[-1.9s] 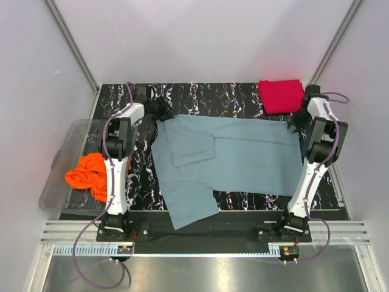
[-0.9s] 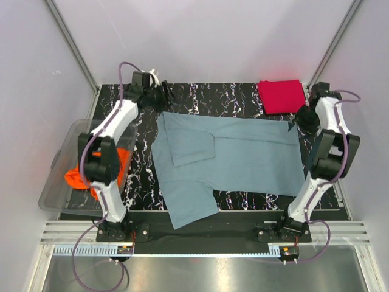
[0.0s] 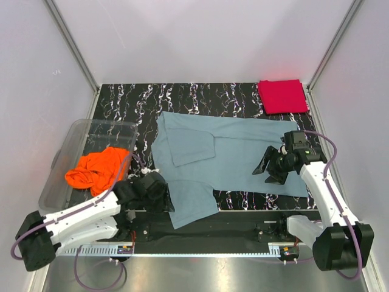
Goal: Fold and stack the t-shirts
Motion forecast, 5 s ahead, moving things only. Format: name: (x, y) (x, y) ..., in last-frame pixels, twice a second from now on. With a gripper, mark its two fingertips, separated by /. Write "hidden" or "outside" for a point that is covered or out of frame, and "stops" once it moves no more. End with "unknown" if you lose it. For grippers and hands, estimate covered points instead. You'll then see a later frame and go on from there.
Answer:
grey-blue t-shirt: (221, 160) (221, 160) (224, 159) (228, 157) (229, 157) (228, 158) (227, 158) (225, 157) (226, 151) (227, 142) (227, 140)
robot's left gripper: (163, 212)/(173, 209) (169, 212)/(177, 209) (180, 205)/(180, 205) (192, 188)/(192, 188) (183, 183)/(183, 183) (182, 183)/(182, 183) (178, 185)/(178, 185) (175, 186)/(175, 186) (170, 165)/(170, 165) (174, 129)/(174, 129) (176, 122)/(176, 122)
robot's right gripper: (253, 173)/(265, 181) (253, 174)/(264, 181) (260, 171)/(268, 177) (302, 175)/(306, 186) (303, 191)/(304, 201) (307, 191)/(308, 200) (308, 195)/(308, 197) (308, 193)/(308, 193) (309, 173)/(309, 173) (306, 155)/(306, 155) (304, 150)/(304, 150)

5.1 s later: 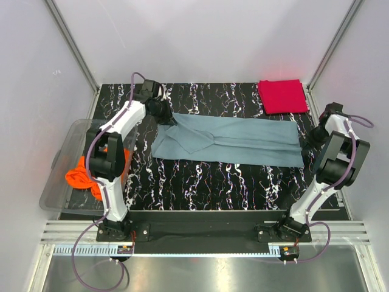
robot's left gripper: (176, 124)/(176, 124) (171, 120)/(177, 118) (166, 131)/(171, 130) (168, 153)/(170, 153) (163, 150)/(168, 149) (171, 151)/(174, 150) (170, 156)/(172, 155) (169, 156)/(171, 155) (167, 154)/(170, 153) (195, 142)/(199, 141) (192, 146)/(197, 144)
robot's right gripper: (304, 149)/(304, 149) (303, 140)/(308, 146) (286, 135)/(292, 140) (287, 157)/(289, 159) (291, 150)/(297, 153) (227, 150)/(227, 150) (221, 147)/(221, 147) (222, 141)/(222, 141) (224, 142)/(224, 142) (239, 143)/(243, 145) (250, 151)/(260, 154)

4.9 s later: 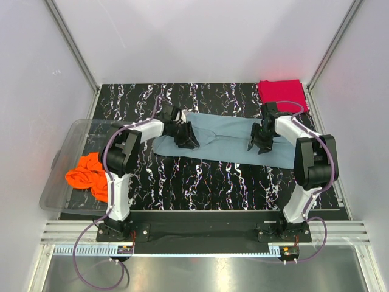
grey-blue t-shirt: (229, 139) (226, 150) (220, 157) (215, 157) (215, 156) (215, 156) (211, 150) (207, 144) stops
robot's left gripper: (194, 148)/(198, 146) (185, 135)/(190, 133) (188, 123)/(192, 121) (185, 117)/(191, 115) (175, 120)/(184, 120) (196, 132)/(205, 130) (202, 121)/(210, 119) (197, 114)/(204, 111) (178, 130)/(187, 129) (173, 197)/(180, 193) (178, 199)/(185, 195)
robot's right gripper: (249, 150)/(259, 153) (233, 166)/(243, 169) (187, 185)/(197, 189) (166, 173)/(176, 177) (218, 180)/(230, 185) (227, 189)/(240, 193) (217, 189)/(229, 192) (197, 181)/(210, 186) (229, 186)/(242, 190) (237, 187)/(248, 192) (237, 189)/(247, 193)

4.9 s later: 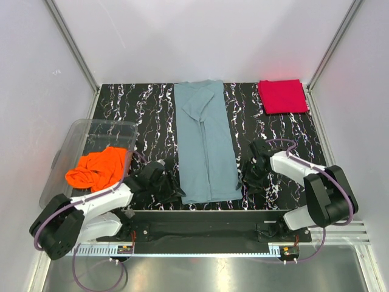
grey-blue t-shirt: (207, 144) (207, 144) (205, 146) (204, 134) (203, 125) (202, 121) (202, 120) (203, 119) (204, 119) (203, 119) (201, 140)
robot's left gripper: (177, 199)/(185, 195) (182, 199)/(185, 198) (181, 199)/(181, 199) (184, 171)/(184, 171) (177, 131)/(177, 131) (178, 124)/(178, 124) (177, 122)/(177, 122) (172, 117)/(177, 114) (184, 124)/(189, 122) (186, 150)/(190, 149) (179, 179)/(185, 178)
robot's right gripper: (237, 189)/(247, 193) (235, 190)/(244, 194) (237, 195)/(237, 195) (231, 173)/(231, 173) (228, 133)/(228, 133) (228, 127)/(228, 127) (229, 122)/(229, 122) (227, 112)/(230, 115) (224, 123)/(230, 126) (227, 142)/(227, 142) (231, 176)/(233, 177)

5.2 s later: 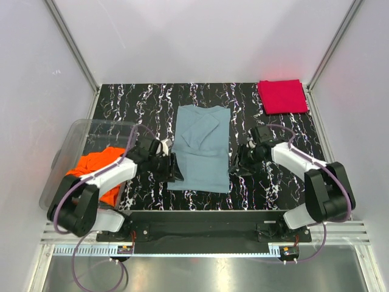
robot's left gripper: (175, 180)/(183, 179) (171, 152)/(179, 150) (173, 148)/(179, 147) (177, 148)/(177, 148) (176, 142)/(176, 142) (168, 144)/(175, 143) (183, 150)/(186, 149) (179, 151)/(183, 150) (174, 177)/(178, 175) (175, 181)/(179, 179) (172, 184)/(178, 181)
robot's right gripper: (229, 171)/(236, 174) (220, 151)/(228, 154) (222, 151)/(229, 153) (225, 151)/(225, 151) (229, 148)/(229, 148) (231, 148)/(238, 149) (207, 150)/(208, 151) (231, 150)/(233, 151) (197, 166)/(200, 167) (203, 191)/(205, 191) (228, 187)/(231, 188)

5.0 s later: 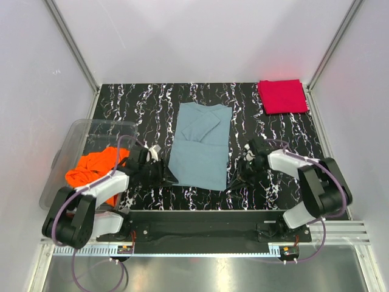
robot's left gripper: (172, 184)/(178, 181) (177, 174)/(183, 171) (182, 179)/(187, 176) (179, 160)/(185, 157) (177, 152)/(182, 149) (168, 161)/(176, 157) (168, 194)/(174, 186) (172, 187)/(174, 178) (171, 191)/(174, 182) (174, 189)/(176, 182) (172, 186)/(172, 186)
robot's right gripper: (228, 187)/(231, 188) (203, 176)/(205, 177) (221, 174)/(223, 176) (224, 156)/(227, 158) (228, 146)/(230, 148) (242, 158)/(248, 162) (233, 185)/(241, 195) (232, 182)/(235, 191) (229, 181)/(232, 189) (230, 181)/(232, 187) (230, 184)/(230, 184)

